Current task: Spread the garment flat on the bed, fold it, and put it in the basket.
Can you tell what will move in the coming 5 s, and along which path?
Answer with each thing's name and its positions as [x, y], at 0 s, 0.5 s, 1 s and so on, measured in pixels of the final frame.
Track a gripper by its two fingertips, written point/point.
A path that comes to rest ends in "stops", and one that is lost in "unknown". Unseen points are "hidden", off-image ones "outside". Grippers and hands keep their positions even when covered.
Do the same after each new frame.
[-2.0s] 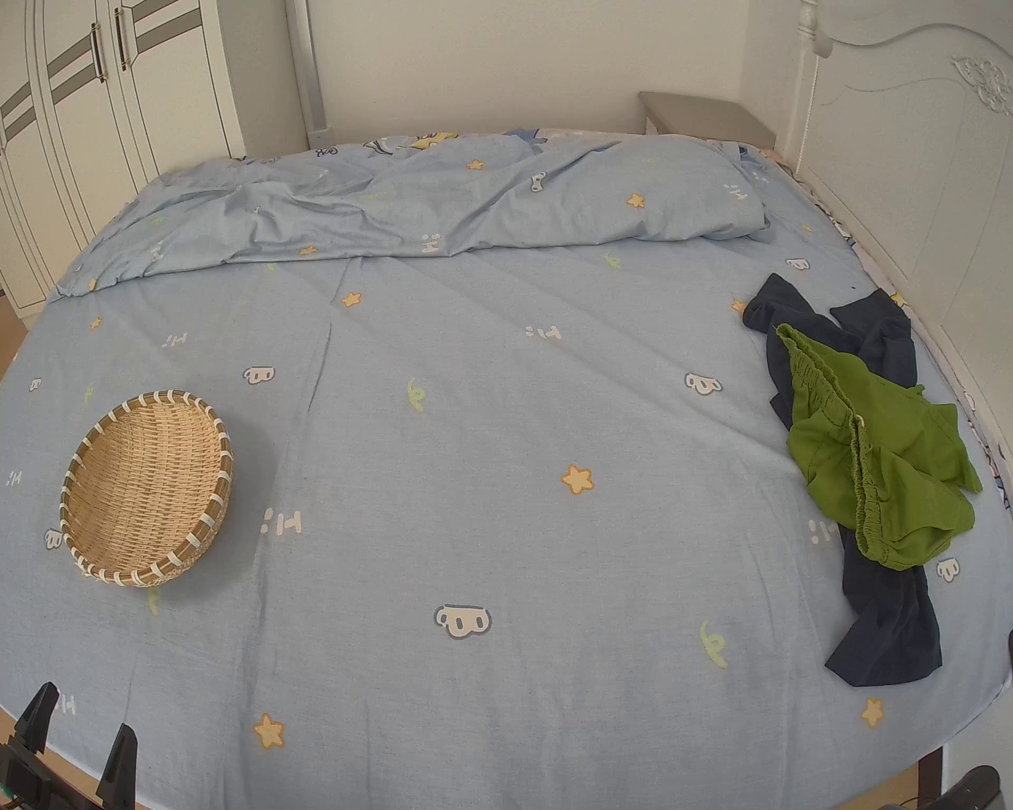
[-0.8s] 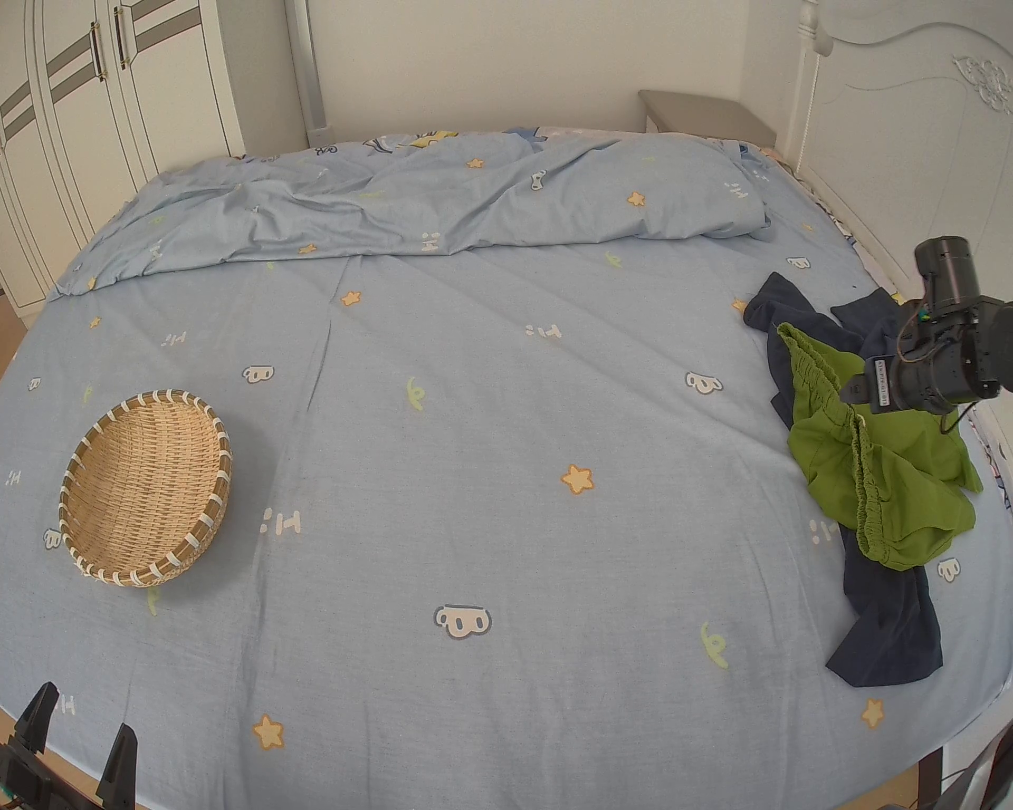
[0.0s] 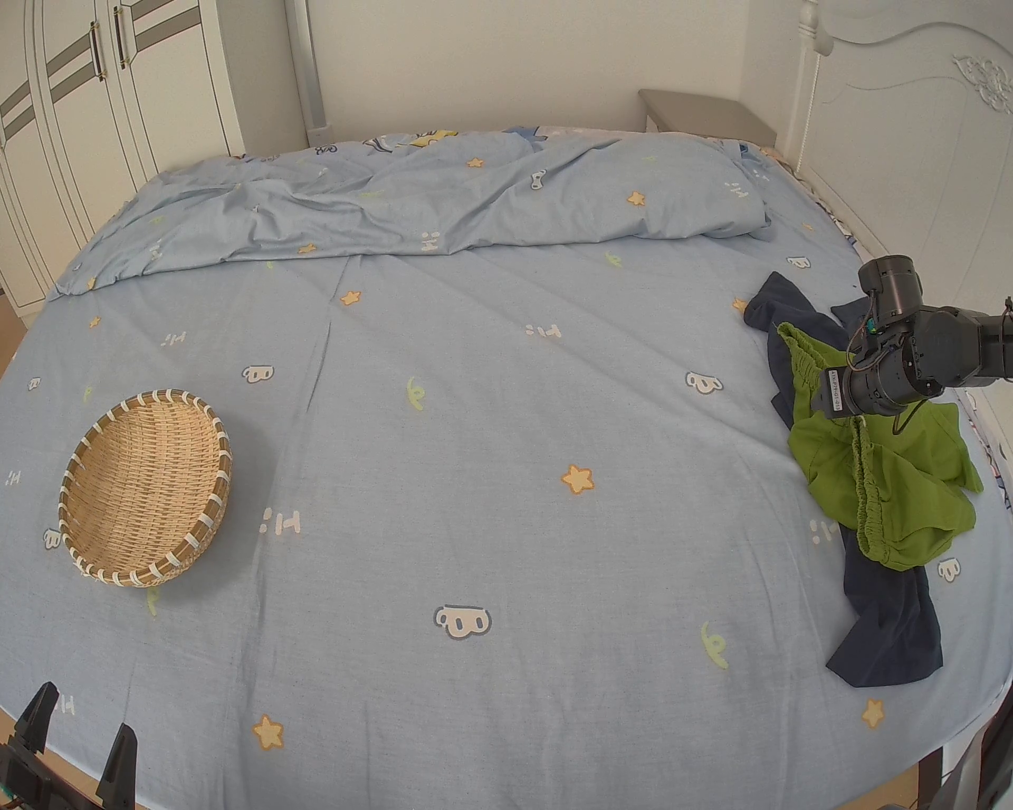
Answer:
green shorts: [875, 452] [866, 462] [857, 471] [766, 513] [652, 570] [646, 579] [642, 581] stops
robot's left gripper: [50, 680]/[122, 723] [50, 680]/[122, 723] [50, 680]/[122, 723] [50, 680]/[122, 723] [50, 680]/[122, 723] [50, 680]/[122, 723] [50, 679]/[123, 723] [41, 673]/[113, 716] [6, 591]/[43, 681] [214, 601]/[257, 641] [363, 676]/[422, 714]
robot's right gripper: [811, 406]/[849, 400] [820, 407]/[827, 407] [771, 352]/[778, 355] [629, 358]/[639, 363] [441, 476]/[454, 479] [455, 510]/[466, 511] [467, 585]/[513, 582] [460, 542]/[561, 549] [540, 393]/[634, 432] [670, 344]/[737, 396] [760, 443]/[804, 474]

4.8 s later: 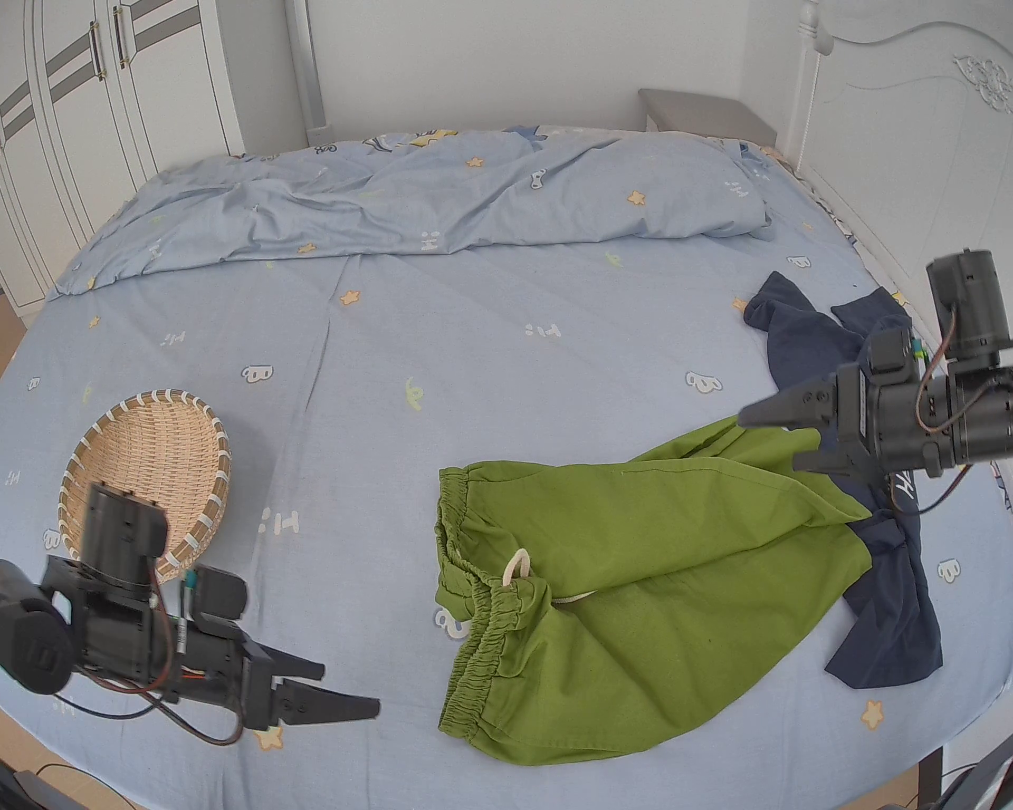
green shorts: [638, 582] [638, 582] [638, 582] [637, 582] [624, 580] [576, 581] [556, 589] [537, 596] stops
robot's left gripper: [319, 662]/[369, 700] [404, 677]/[466, 713] [433, 705]/[495, 732] [459, 714]/[496, 729] [437, 688]/[442, 688] [297, 679]/[300, 677] [253, 674]/[255, 672] stops
robot's right gripper: [737, 423]/[789, 462] [777, 448]/[816, 477] [781, 446]/[819, 477] [784, 443]/[822, 475] [783, 446]/[821, 477] [776, 508]/[809, 533] [771, 640]/[808, 643] [770, 671]/[801, 674] [748, 669]/[774, 673] [738, 675]/[764, 680] [739, 677]/[754, 681]

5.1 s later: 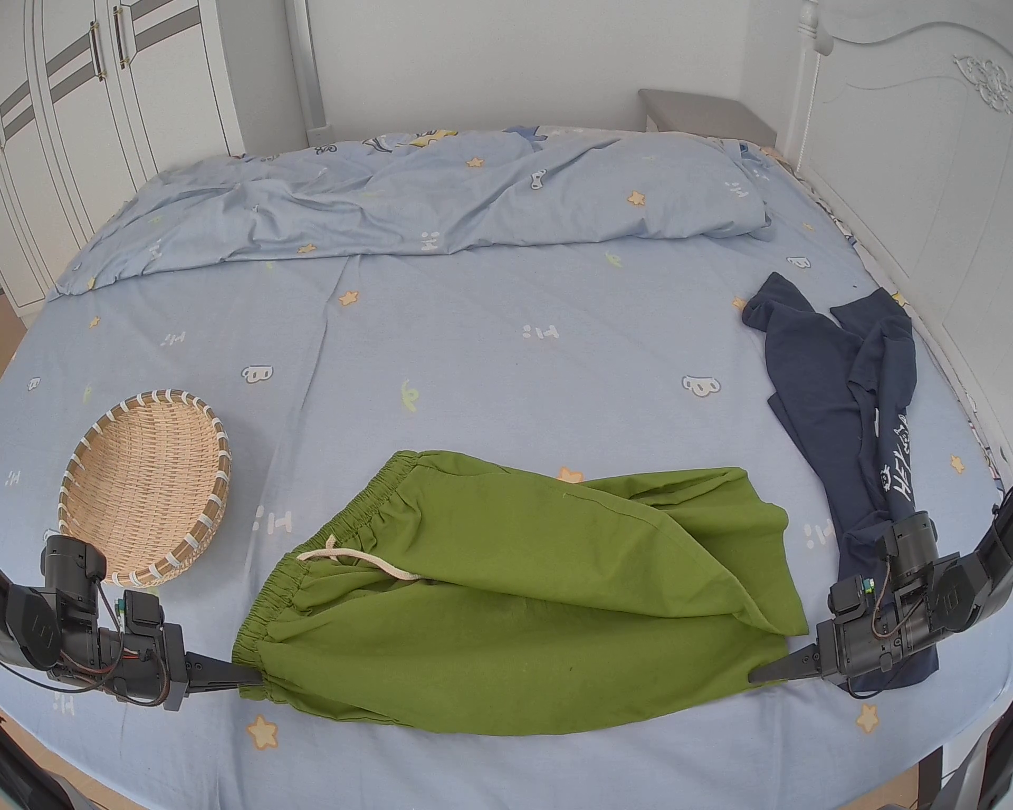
green shorts: [533, 598] [531, 624] [530, 647] [529, 665] [530, 673] stops
robot's left gripper: [251, 673]/[253, 670] [250, 680]/[252, 677] [244, 740]/[246, 738] [245, 759]/[248, 757] [243, 773]/[250, 771] [224, 771]/[262, 758] [178, 691]/[215, 674] [235, 515]/[276, 492] [347, 485]/[397, 463] [365, 512]/[416, 494] [382, 523]/[414, 512]
robot's right gripper: [746, 678]/[751, 680] [760, 692]/[762, 692] [781, 734]/[784, 734] [777, 759]/[780, 758] [773, 767]/[780, 766] [760, 765]/[796, 754] [799, 723]/[831, 704] [840, 564]/[868, 549] [822, 533]/[851, 521] [813, 543]/[843, 532] [808, 548]/[838, 536]

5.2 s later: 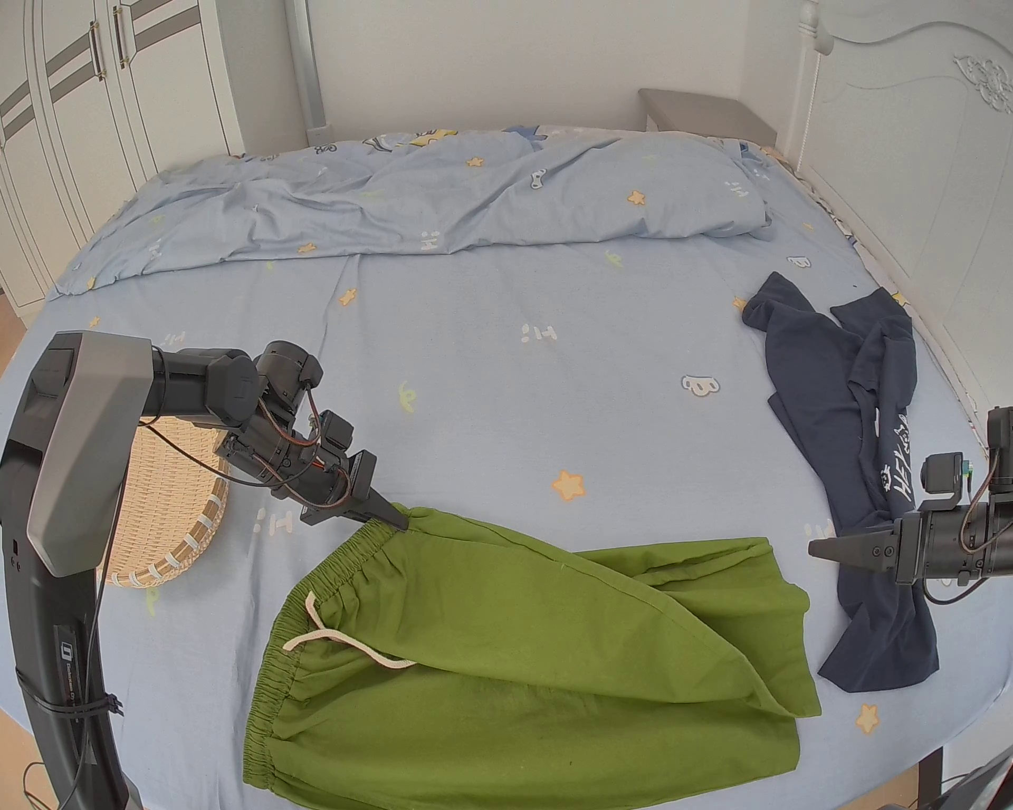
green shorts: [530, 674] [522, 661] [521, 657] [521, 655] [521, 655] [521, 655] [524, 650] [538, 615] [536, 597] [530, 578] [524, 563]
robot's left gripper: [395, 521]/[399, 519] [358, 491]/[363, 489] [352, 481]/[358, 479] [351, 477]/[356, 475] [347, 477]/[353, 475] [347, 477]/[353, 475] [341, 477]/[347, 475] [305, 450]/[310, 448] [290, 438]/[295, 435] [276, 427]/[281, 425] [270, 406]/[274, 404]
robot's right gripper: [807, 550]/[837, 538] [800, 559]/[831, 547] [790, 578]/[824, 571] [785, 600]/[818, 587] [776, 607]/[808, 590] [793, 597]/[795, 596] [808, 579]/[810, 578] [843, 489]/[845, 487] [815, 415]/[817, 414] [773, 346]/[775, 346] [746, 321]/[749, 322]

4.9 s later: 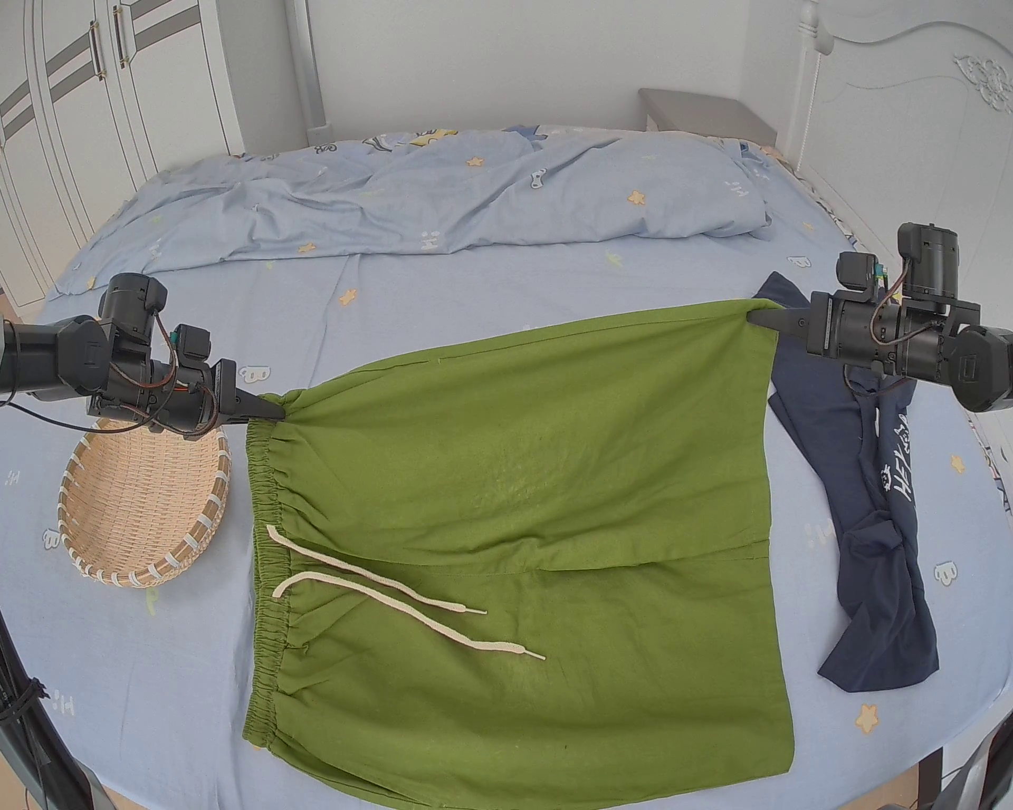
robot's left gripper: [269, 412]/[274, 410] [275, 396]/[280, 394] [287, 389]/[291, 387] [279, 403]/[313, 387] [270, 395]/[311, 370] [254, 531]/[291, 489] [237, 672]/[265, 649] [243, 701]/[272, 685] [245, 703]/[275, 686] [249, 703]/[278, 686] [262, 688]/[271, 684]
robot's right gripper: [751, 318]/[754, 319] [733, 327]/[737, 327] [719, 345]/[723, 346] [685, 350]/[723, 356] [693, 348]/[739, 362] [743, 468]/[787, 485] [779, 604]/[815, 609] [781, 623]/[816, 621] stops

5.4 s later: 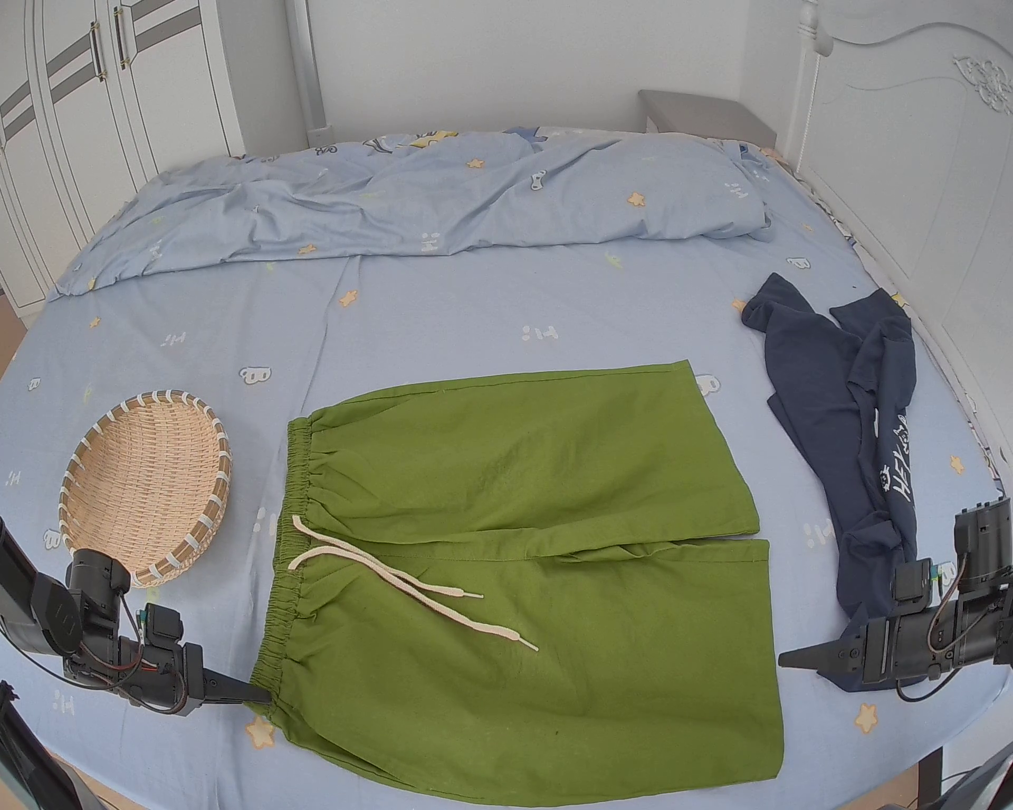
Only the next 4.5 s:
green shorts: [522, 581] [521, 582] [521, 582] [521, 582] [522, 589] [525, 599] [526, 605] [522, 555] [528, 506] [532, 475]
robot's left gripper: [261, 692]/[264, 690] [248, 699]/[251, 697] [248, 699]/[251, 698] [248, 699]/[250, 698] [245, 698]/[248, 696] [246, 714]/[248, 712] [237, 731]/[240, 729] [208, 639]/[210, 635] [206, 524]/[208, 518] [234, 468]/[236, 462]
robot's right gripper: [776, 660]/[812, 655] [752, 772]/[791, 746] [730, 795]/[767, 769] [722, 794]/[760, 770] [743, 787]/[746, 785] [762, 804]/[765, 802] [780, 794]/[784, 792] [813, 644]/[816, 643] [800, 435]/[803, 438] [766, 353]/[770, 356]

